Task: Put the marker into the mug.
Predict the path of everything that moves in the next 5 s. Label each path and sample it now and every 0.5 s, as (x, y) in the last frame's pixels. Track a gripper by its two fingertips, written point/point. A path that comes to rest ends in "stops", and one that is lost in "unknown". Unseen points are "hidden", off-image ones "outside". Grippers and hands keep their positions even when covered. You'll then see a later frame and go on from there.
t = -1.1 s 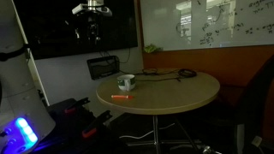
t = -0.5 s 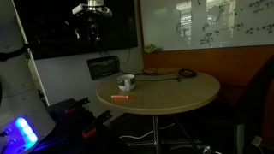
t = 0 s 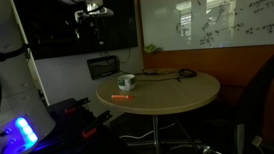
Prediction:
orange marker: (122, 97) (122, 97) (122, 97) (122, 97) (122, 97) (122, 96) (121, 94) (120, 92) (118, 86) (119, 76) (129, 68)
gripper: (103, 49)/(100, 48) (104, 56)/(106, 54) (106, 66)/(111, 64) (112, 78)/(117, 75) (119, 87)/(123, 81) (118, 96)/(124, 91) (123, 98)/(125, 95) (123, 95)/(124, 94) (118, 89)/(119, 87) (120, 75)/(120, 74) (128, 71)/(128, 70)

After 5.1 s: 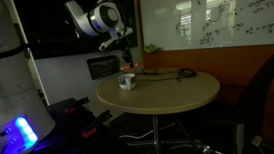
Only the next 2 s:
orange marker: (131, 66) (131, 65) (128, 70) (130, 73) (129, 77)
gripper: (132, 68)/(132, 67) (128, 65)/(128, 64) (129, 70)/(129, 69) (130, 73)/(131, 72) (130, 73)/(131, 72)

